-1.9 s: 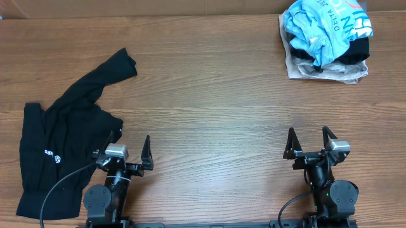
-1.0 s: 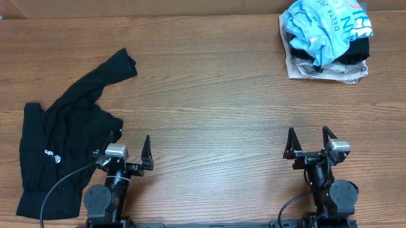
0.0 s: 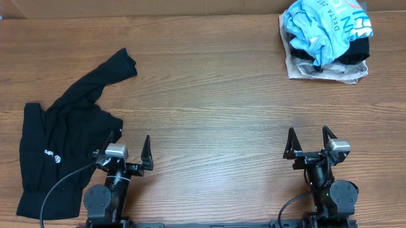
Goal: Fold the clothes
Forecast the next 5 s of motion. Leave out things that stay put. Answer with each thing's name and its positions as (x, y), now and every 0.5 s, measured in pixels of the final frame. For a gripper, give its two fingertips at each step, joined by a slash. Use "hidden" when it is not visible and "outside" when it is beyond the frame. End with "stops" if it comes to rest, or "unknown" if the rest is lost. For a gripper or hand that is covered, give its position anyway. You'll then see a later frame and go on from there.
black T-shirt: (66, 139) (66, 139) (66, 139) (66, 139) (66, 139) (66, 139) (66, 139) (66, 139) (66, 139) (88, 127) (153, 100)
robot's left gripper: (114, 132)/(148, 136) (114, 132)/(148, 136) (114, 132)/(148, 136) (114, 132)/(147, 136) (107, 124)/(143, 127) (104, 108)/(139, 109) (109, 106)/(142, 106) (108, 126)/(131, 123) (119, 125)/(126, 125) (146, 98)/(147, 98) (208, 41)/(208, 41)
robot's right gripper: (291, 129)/(324, 128) (291, 129)/(324, 128) (291, 129)/(324, 128) (290, 129)/(322, 127) (291, 130)/(325, 124) (299, 117)/(333, 117) (268, 104)/(294, 107) (265, 109)/(284, 112) (266, 109)/(283, 111) stops

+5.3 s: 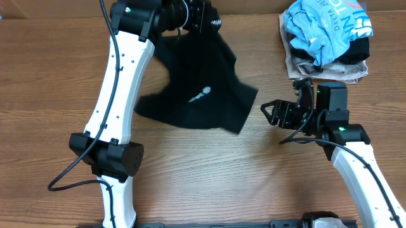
black T-shirt: (198, 81) (207, 76) (208, 75) (209, 73) (207, 73) (206, 73) (214, 70) (181, 83) (185, 93) (196, 102) (192, 108)
robot's left gripper: (215, 13)/(216, 13) (224, 13)/(224, 13) (230, 13)/(231, 14) (237, 16)/(237, 16) (230, 12)/(230, 12) (228, 13)/(228, 13) outside (80, 21)/(81, 21) (114, 7)/(114, 7) (152, 5)/(152, 5) (161, 5)/(161, 5)
robot's right gripper: (262, 108)/(278, 110) (250, 111)/(266, 111) (250, 105)/(265, 104) (250, 95)/(268, 94) (246, 95)/(259, 97) (247, 90)/(250, 90) (265, 76)/(265, 76) (292, 71)/(292, 71) (291, 75)/(291, 75) (272, 61)/(273, 61) (252, 60)/(269, 63)

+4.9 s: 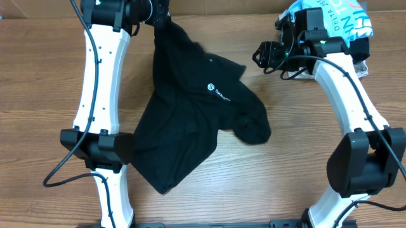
black T-shirt: (192, 108) (192, 108) (192, 108) (192, 108) (192, 108) (192, 108) (191, 108) (191, 108) (190, 108) (192, 97) (175, 75)
robot's left gripper: (161, 8)/(161, 8) (161, 3)/(161, 3) (159, 4)/(159, 4) (159, 4)/(159, 4) (159, 5)/(159, 5) (159, 5)/(159, 5) (159, 6)/(159, 7) (156, 6)/(157, 6) (156, 9)/(157, 9) (144, 4)/(144, 4) outside
robot's right gripper: (255, 58)/(272, 61) (207, 101)/(225, 97) (193, 131)/(211, 122) (194, 135)/(209, 123) (179, 113)/(196, 107) (188, 124)/(203, 122) (190, 126)/(197, 125) (193, 125)/(200, 125) (194, 126)/(195, 125) (212, 119)/(212, 119) (328, 57)/(328, 57)

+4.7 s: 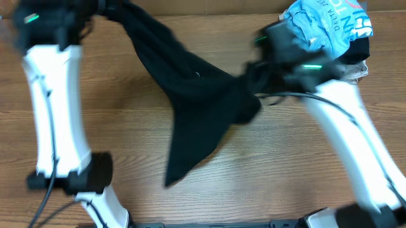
black T-shirt: (193, 90) (162, 66) (181, 110) (178, 125) (162, 108) (170, 169) (175, 145) (180, 100) (181, 99) (179, 111) (178, 113)
robot's left gripper: outside outside outside outside outside outside (12, 68)/(12, 68) (80, 26)/(80, 26) (110, 23)/(111, 23) (115, 54)/(115, 54) (115, 72)/(115, 72)
robot's right gripper: (247, 83)/(247, 83) (352, 60)/(353, 60) (373, 82)/(374, 82) (330, 92)/(330, 92) (354, 93)/(354, 93) (370, 119)/(370, 119) (314, 84)/(314, 84) (285, 44)/(285, 44) (275, 36)/(275, 36) (274, 65)/(274, 65) (272, 86)/(272, 86)

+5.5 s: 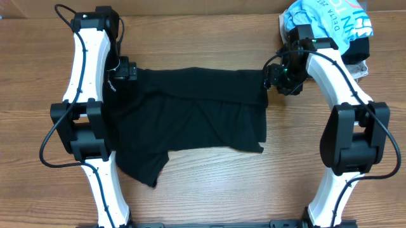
robot's left gripper: (99, 87)/(130, 85) (86, 57)/(123, 53) (74, 56)/(120, 52) (91, 111)/(130, 104) (135, 153)/(163, 150) (140, 183)/(166, 178) (140, 186)/(165, 181) (145, 167)/(162, 168) (153, 168)/(153, 168) (153, 141)/(153, 141) (150, 134)/(150, 134)
robot's right gripper: (262, 87)/(279, 91) (271, 63)/(289, 69) (277, 84)/(297, 89) (278, 118)/(298, 125) (271, 122)/(291, 129) (269, 122)/(288, 129) (268, 121)/(288, 128) (268, 120)/(289, 128) (268, 118)/(288, 126) (269, 123)/(287, 129) (265, 135)/(279, 140)

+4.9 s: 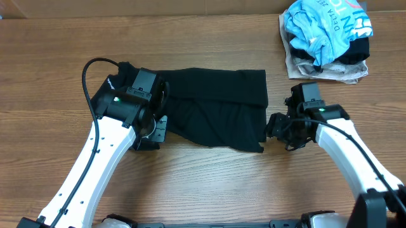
robot's left gripper: (151, 134)/(151, 134) (150, 134)/(150, 134) (150, 134)/(150, 134) (149, 135)/(149, 135) (145, 125)/(145, 125) (139, 97)/(139, 97) (141, 85)/(142, 85) (127, 92)/(157, 96) (111, 109)/(142, 104) (123, 137)/(146, 129) (131, 130)/(136, 128)
robot's right gripper: (266, 132)/(281, 138) (254, 145)/(268, 149) (259, 149)/(260, 149) (270, 155)/(270, 155) (271, 143)/(271, 143) (270, 115)/(270, 115) (268, 106)/(268, 106) (259, 106)/(276, 110) (261, 108)/(279, 112) stops

